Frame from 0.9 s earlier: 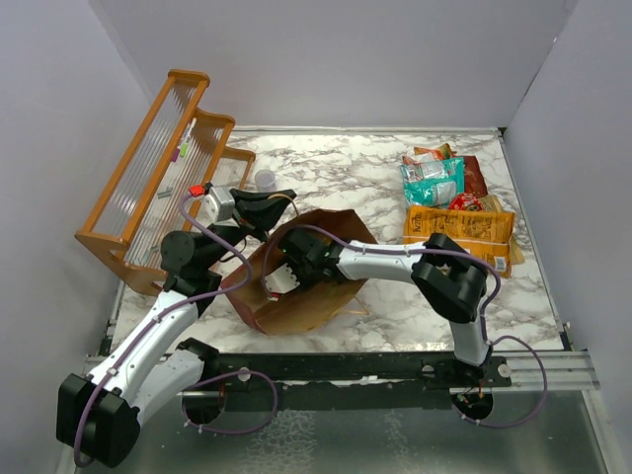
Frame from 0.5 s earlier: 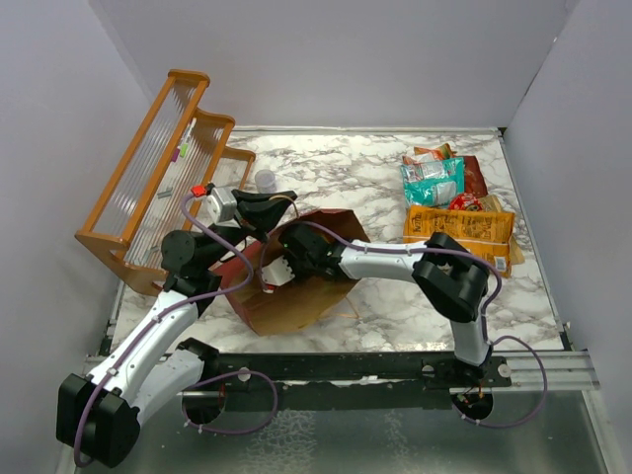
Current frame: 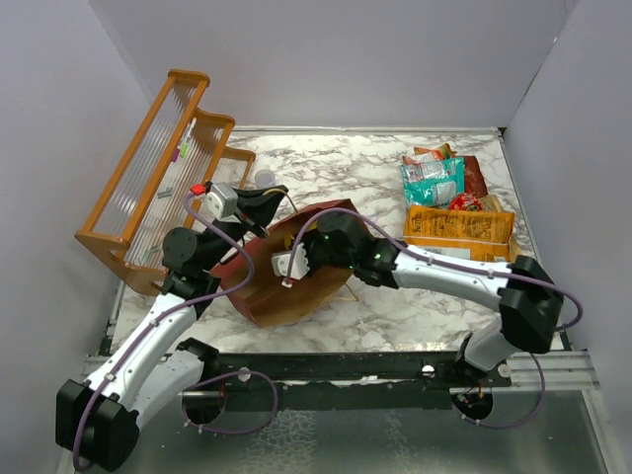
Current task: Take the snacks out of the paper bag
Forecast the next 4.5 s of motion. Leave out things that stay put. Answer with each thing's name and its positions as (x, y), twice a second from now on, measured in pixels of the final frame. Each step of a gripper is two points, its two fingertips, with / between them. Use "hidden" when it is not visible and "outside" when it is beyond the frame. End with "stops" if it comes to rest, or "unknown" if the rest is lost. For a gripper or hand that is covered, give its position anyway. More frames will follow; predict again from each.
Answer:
brown and red paper bag: (291, 263) (287, 251) (290, 248) (290, 248) (290, 245) (289, 230) (284, 218) (279, 219) (259, 219) (253, 217)
small yellow snack packet: (297, 238) (312, 219) (385, 145) (433, 200) (434, 179) (441, 192) (446, 189) stops
robot's left gripper: (285, 185)/(285, 185) (274, 180)/(274, 180) (275, 181)/(275, 181) (275, 182)/(275, 182) (276, 183)/(276, 183) (281, 155)/(281, 155) (260, 166)/(263, 166) (221, 156)/(251, 154) (201, 160)/(235, 156) (171, 166)/(216, 159)
robot's right gripper: (295, 242)/(294, 239) (304, 223)/(305, 220) (393, 127)/(395, 125) (436, 190)/(437, 190) (439, 168)/(441, 169) (448, 175)/(454, 179) (446, 159)/(469, 168) (431, 132)/(456, 143) (416, 143)/(440, 152) (415, 138)/(441, 149)

